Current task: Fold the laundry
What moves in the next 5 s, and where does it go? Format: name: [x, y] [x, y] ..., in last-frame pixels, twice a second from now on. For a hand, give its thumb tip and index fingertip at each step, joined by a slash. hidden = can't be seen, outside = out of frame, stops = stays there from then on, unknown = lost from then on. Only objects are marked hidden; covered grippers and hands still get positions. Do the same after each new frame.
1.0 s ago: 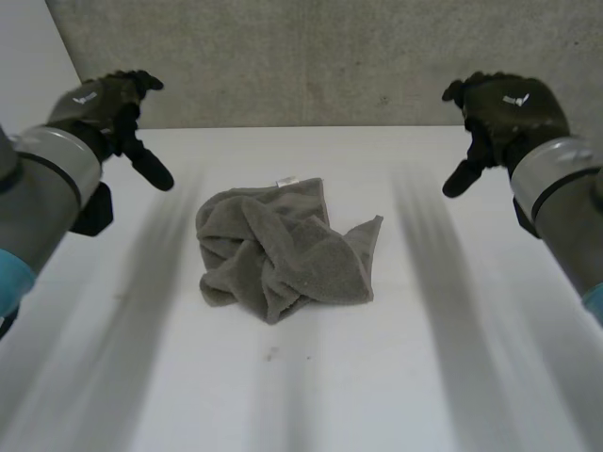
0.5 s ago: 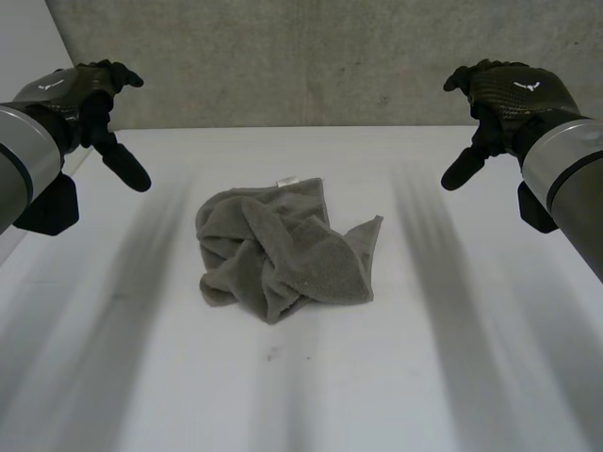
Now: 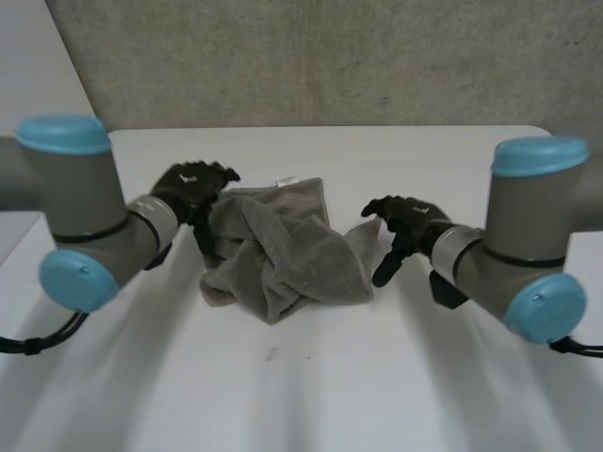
grey towel: [285, 249] [275, 184] [277, 196] [300, 322] [296, 322] [296, 323] [317, 143] [325, 197] [329, 253] stops
left robot hand: [211, 257]/[236, 178] [202, 194]/[214, 149] [202, 201]/[212, 159] [219, 315]/[241, 228] [272, 287]/[302, 235] [270, 281]/[293, 254] [188, 98]/[198, 79] [192, 223]/[200, 199] [203, 312]/[216, 287] [194, 323]/[227, 266] [197, 294]/[226, 250]
right robot hand: [378, 282]/[364, 214] [365, 160]/[351, 113] [374, 148]/[352, 102] [415, 301]/[376, 229] [456, 340]/[417, 264] [443, 348]/[416, 302] [459, 130]/[439, 106] [439, 235]/[422, 212] [452, 305]/[435, 282] [454, 316]/[436, 295] [453, 321]/[434, 301]

